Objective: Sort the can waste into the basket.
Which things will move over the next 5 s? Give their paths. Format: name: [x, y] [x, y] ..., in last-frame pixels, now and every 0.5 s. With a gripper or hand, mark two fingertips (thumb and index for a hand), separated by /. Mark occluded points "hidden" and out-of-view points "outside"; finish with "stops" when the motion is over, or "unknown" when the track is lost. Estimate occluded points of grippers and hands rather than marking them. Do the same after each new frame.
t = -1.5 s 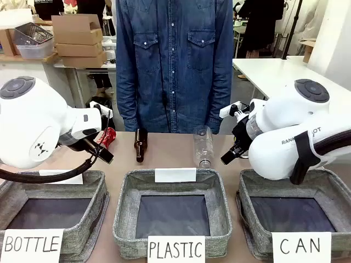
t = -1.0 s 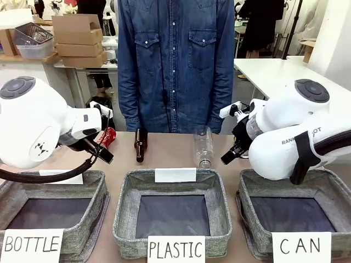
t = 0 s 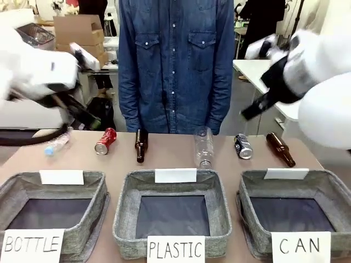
small plastic bottle with blue cap: [58, 140] [58, 140] [58, 140] [58, 140] [58, 140] [85, 131] [155, 76] [164, 90] [161, 191] [161, 211] [162, 211]
hand on the left: outside outside outside outside [59, 119]/[39, 124] [93, 133]/[73, 131] [147, 70]/[164, 89] [158, 85]/[174, 100] [163, 174]/[153, 189] [164, 155]/[155, 167] [164, 109]/[161, 117]
robot's left gripper: [96, 127]/[79, 109] [96, 121]/[80, 106] [45, 103]/[54, 108] [30, 91]/[47, 108] [23, 92]/[41, 107] stops
robot's right gripper: [263, 103]/[241, 117] [267, 99]/[244, 107] [301, 104]/[294, 83] [324, 102]/[322, 73] [317, 109]/[304, 87] [300, 119]/[274, 113] [299, 131]/[273, 126] [270, 135]/[249, 133] [256, 143]/[237, 141] [252, 145]/[235, 143] [249, 149]/[239, 147]

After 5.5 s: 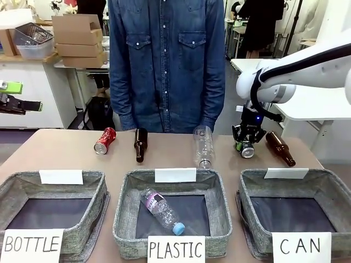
small plastic bottle with blue cap: [162, 211] [162, 211] [162, 211] [162, 211] [162, 211] [162, 211] [162, 211] [162, 211] [162, 211] [158, 209] [147, 205]
large clear plastic bottle: [203, 147] [203, 147] [203, 147] [203, 147] [203, 147] [205, 146] [183, 121] [172, 80] [174, 101] [180, 168] [179, 211]
black Pepsi can: [245, 146] [251, 140] [272, 151] [293, 162] [305, 204] [307, 222] stops
hand on the right: outside outside outside outside [192, 115]/[194, 123] [191, 136]/[204, 141] [187, 101]/[186, 128] [186, 67]/[166, 92] [184, 85]/[174, 105] [181, 141]/[190, 155] [183, 185]/[178, 197]
robot's left gripper: [24, 92]/[42, 107] [24, 92]/[42, 106] [24, 91]/[42, 106] [24, 91]/[42, 106] [24, 91]/[42, 106] [24, 91]/[42, 106] [24, 91]/[42, 106] [24, 91]/[42, 106] [24, 91]/[42, 106] [24, 91]/[41, 106] [61, 108]/[58, 110]
robot's right gripper: [248, 149]/[240, 147] [254, 144]/[245, 143] [307, 152]/[300, 155] [311, 176]/[305, 181] [308, 167]/[298, 174] [309, 163]/[295, 172] [311, 143]/[301, 125] [282, 123]/[277, 93] [293, 126]/[286, 97] stops

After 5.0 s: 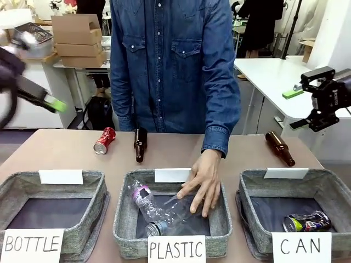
red soda can: [105, 141] [105, 141] [105, 141] [105, 141] [105, 141] [105, 141] [104, 140] [98, 134] [76, 129] [39, 136] [28, 138]
brown glass bottle: [280, 148] [280, 148] [280, 148] [280, 148] [280, 148] [280, 148] [280, 148] [229, 130] [186, 82] [173, 55] [170, 56]
hand on the left: outside outside outside outside outside outside outside outside outside [157, 60]/[155, 76] [161, 54]/[165, 71]
hand on the right: [183, 185]/[178, 197] [184, 147]/[186, 157] [193, 129]/[197, 133] [198, 133]/[202, 136] [201, 130]/[205, 133] [204, 128]/[207, 130] [257, 139]/[271, 138] [222, 122]/[232, 132] [184, 84]/[179, 92] [175, 64]/[162, 68] [177, 66]/[165, 85]
robot's left gripper: [61, 108]/[58, 110] [94, 134]/[81, 126] [101, 134]/[86, 129] [116, 130]/[97, 131] [116, 138]/[97, 138] [115, 140]/[102, 140] [113, 144]/[104, 144] [107, 143]/[107, 143] [89, 138]/[89, 138] [42, 152]/[42, 152] [42, 154]/[42, 154]

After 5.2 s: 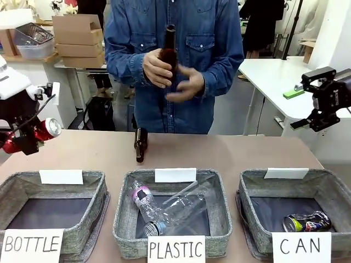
red soda can: [31, 136] hidden hidden hidden hidden hidden [162, 201] [174, 200] [236, 183] [296, 183] [304, 197]
brown glass bottle: [141, 144] [141, 144] [141, 144] [141, 144] [141, 144] hidden hidden [141, 144] [141, 144] [141, 144] [146, 114]
brown glass bottle: [168, 57] [116, 88] [47, 200] [47, 210] stops
hand on the left: [163, 51]/[172, 68] [129, 90]/[114, 107] [63, 192]/[33, 207] [66, 192]/[34, 205] [111, 141]/[96, 150] outside outside outside outside [148, 124]/[137, 131] [154, 100]/[145, 108]
hand on the right: [178, 67]/[167, 97] outside [203, 131]/[207, 134] [205, 131]/[209, 135] outside outside outside outside outside outside outside
robot's left gripper: [43, 150]/[43, 150] outside outside outside outside [17, 146]/[17, 146] [131, 209]/[131, 209] [197, 225]/[197, 225] [232, 211]/[232, 211] [308, 207]/[308, 207] [320, 202]/[307, 181]
robot's right gripper: [293, 126]/[286, 97] [293, 126]/[286, 97] [293, 126]/[286, 97] [293, 126]/[286, 97] [293, 126]/[286, 97] [349, 101]/[341, 71] outside outside outside outside outside

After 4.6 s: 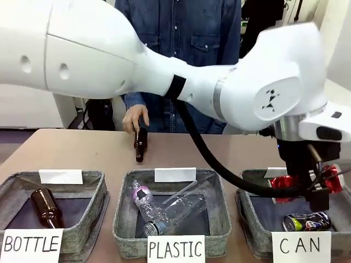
red soda can: [307, 184] [304, 200] [301, 215] [297, 231] stops
brown glass bottle: [141, 144] [148, 106] [154, 68] [161, 31] [105, 89] [81, 153] [69, 207] stops
black Pepsi can: [307, 222] [305, 217] [303, 212] [301, 207] stops
hand on the left: [148, 124]/[137, 131] [156, 94]/[147, 102] [164, 63]/[158, 73] [173, 33]/[168, 44] [122, 89]/[103, 103] [95, 148]/[79, 162] [81, 197]/[70, 211] [89, 167]/[77, 176] outside outside outside
robot's left gripper: [310, 206]/[310, 206] [320, 200]/[306, 177] [320, 199]/[304, 171] [320, 197]/[303, 168] [292, 187]/[276, 155] [248, 182]/[237, 151] [254, 176]/[243, 148] [218, 163]/[208, 137] [175, 156]/[163, 134] [71, 145]/[66, 144] [23, 99]/[33, 129]
robot's right gripper: outside outside outside outside outside outside outside outside outside outside [287, 119]/[284, 78]

